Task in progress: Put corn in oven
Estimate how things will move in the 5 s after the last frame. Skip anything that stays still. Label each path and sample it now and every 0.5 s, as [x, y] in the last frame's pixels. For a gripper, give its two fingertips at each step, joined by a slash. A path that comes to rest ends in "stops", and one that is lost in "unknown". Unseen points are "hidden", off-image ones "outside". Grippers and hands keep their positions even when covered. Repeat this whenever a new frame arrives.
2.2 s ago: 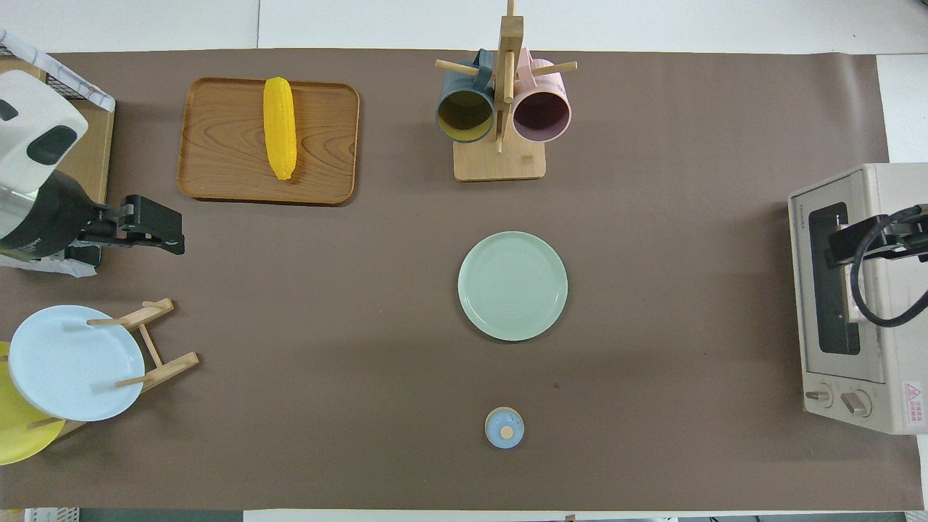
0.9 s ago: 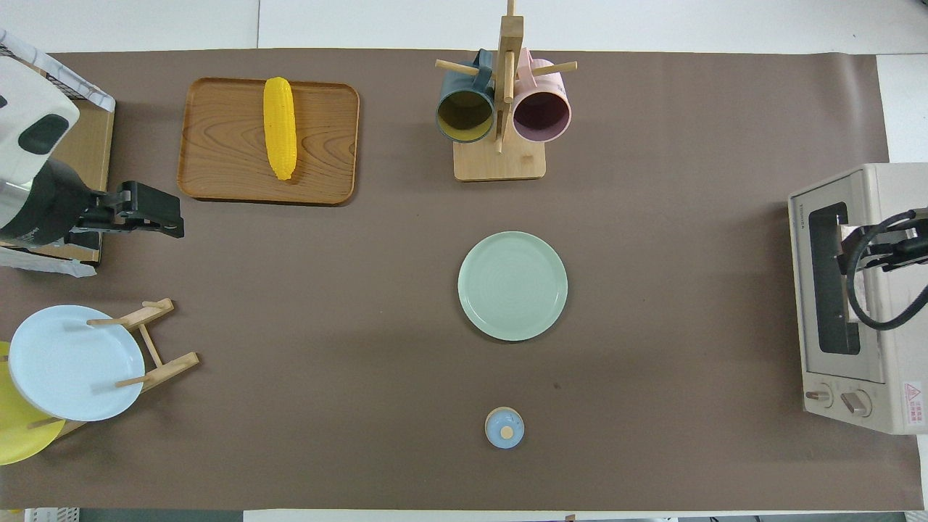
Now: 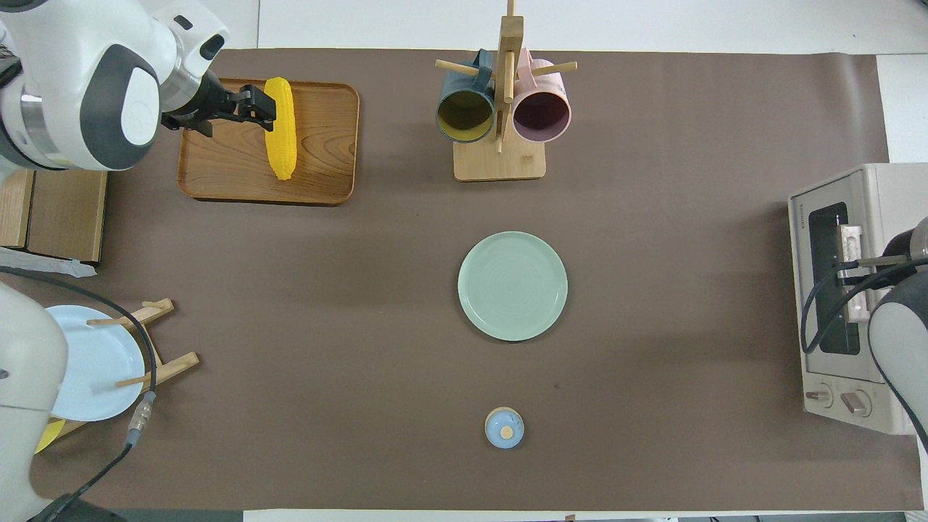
yellow corn cob: [280, 129] [280, 129] [280, 129] [280, 129] [280, 129] [275, 127] [291, 149] [380, 218] [481, 287] [516, 301] [513, 293]
toaster oven door with glass window: [835, 274] [835, 274] [834, 274] [819, 276] [781, 280] [759, 283] stops
robot's left gripper: [265, 116]/[208, 122] [278, 103]/[225, 106] [293, 112]/[242, 115] [296, 110]/[247, 113] [293, 107]/[258, 109] [290, 107]/[262, 109] [296, 113]/[262, 121] [431, 239]/[397, 247] [516, 276]/[484, 282] [527, 271]/[497, 277] [532, 269]/[493, 276]
robot's right gripper: [858, 281]/[857, 281] [858, 285]/[858, 285] [864, 287]/[864, 287] [840, 286]/[839, 286] [743, 280]/[743, 280] [706, 276]/[706, 276] [697, 283]/[696, 283] [662, 277]/[659, 277] [682, 273]/[639, 277] [693, 278]/[641, 282] [693, 277]/[641, 282]

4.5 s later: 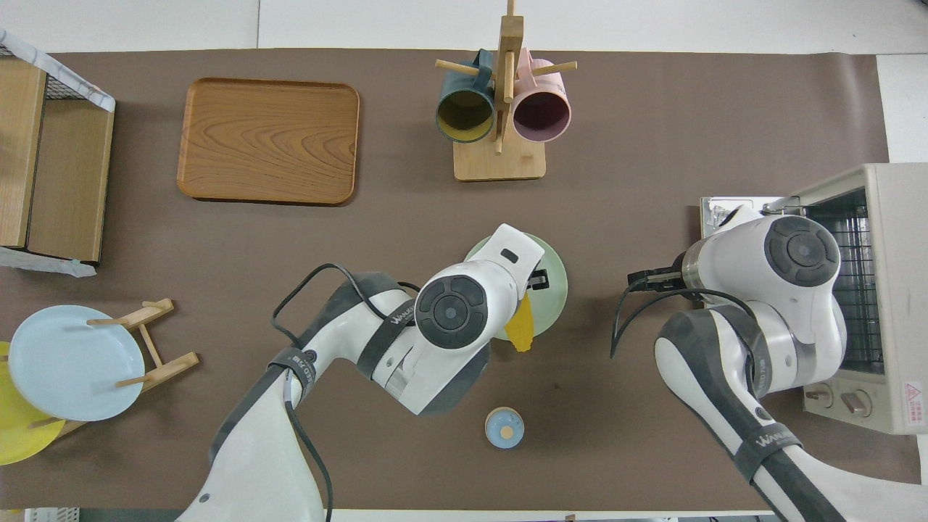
yellow corn cob: [516, 300] [513, 292] [510, 286] [510, 286] [510, 286] [510, 286] [512, 288] [556, 286] [666, 282] [790, 290] [835, 287]
light green plate: [512, 286] [512, 286] [512, 286] [512, 286] [512, 286] [512, 286] [514, 288] [550, 285] [650, 279] [778, 286] [826, 283]
robot's left gripper: [527, 271]/[498, 277] [533, 267]/[491, 275] [485, 235]/[432, 250] [329, 189]/[267, 205] [229, 223]/[157, 233] [202, 241]/[125, 250] [188, 231]/[108, 240] stops
robot's right gripper: [693, 278]/[641, 282] [693, 277]/[641, 282] [692, 273]/[640, 278] [677, 268]/[623, 276] [565, 270]/[507, 274] [479, 295]/[429, 299] [476, 299]/[451, 301] [490, 297]/[488, 297] [605, 277]/[603, 277] [728, 289]/[726, 289] [772, 287]/[771, 287]

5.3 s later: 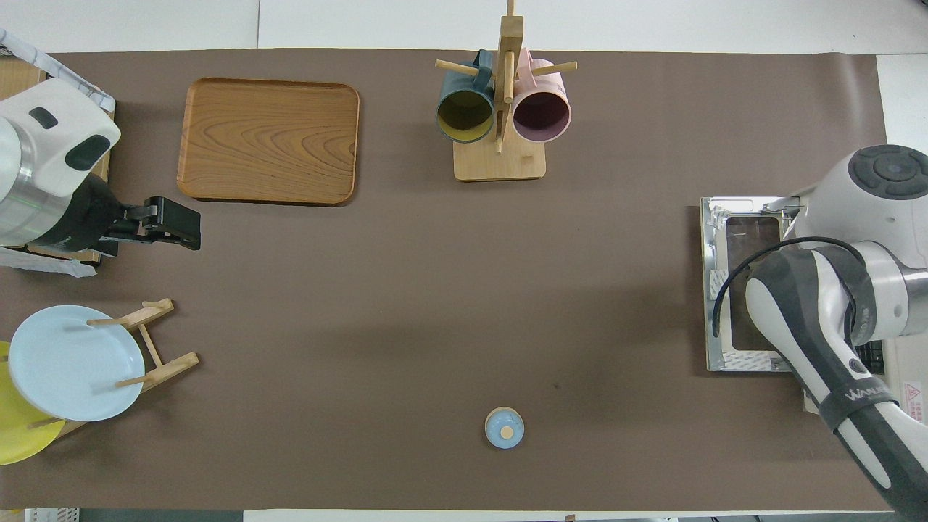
light green plate: hidden hidden hidden [835, 283] [835, 283] [835, 283] [835, 283] [854, 283] hidden hidden [874, 283]
toaster oven door with glass window: [753, 284] [753, 284] [753, 284] [753, 284] [753, 284] [753, 284] [753, 284] [769, 280] [804, 277] [834, 274] [835, 274]
robot's right gripper: [781, 293]/[779, 293] [794, 288]/[762, 294] [765, 264]/[717, 279] [693, 271]/[692, 271] [687, 276]/[686, 276] [693, 282]/[693, 283] [698, 286]/[698, 286] [727, 284]/[727, 284] [829, 279]/[829, 279] [855, 280]/[854, 280] outside/[908, 285]

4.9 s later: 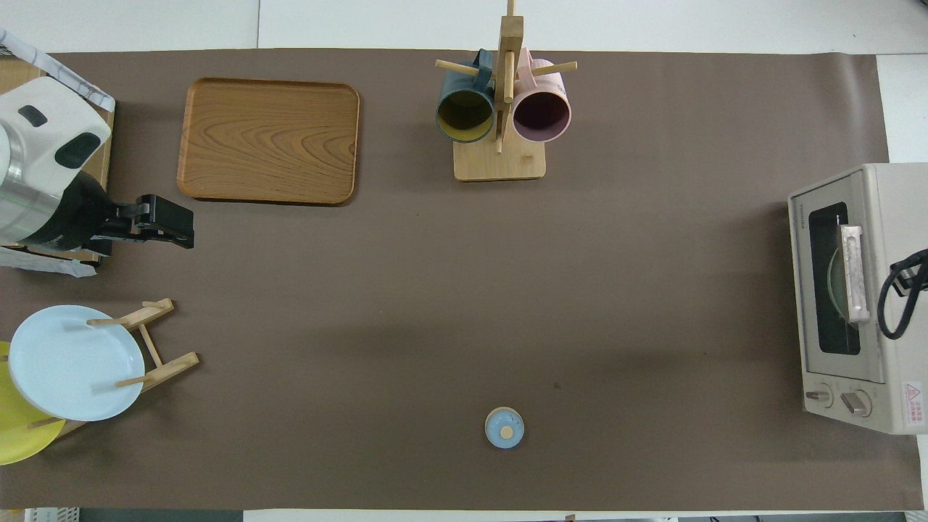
robot's right gripper: [926, 280]/[906, 285] outside/[878, 280] outside/[853, 267] outside/[853, 270] outside/[850, 272] outside/[845, 273] outside/[849, 272] outside/[847, 271] [927, 255]/[841, 267] [921, 246]/[838, 254] [918, 237]/[835, 241]

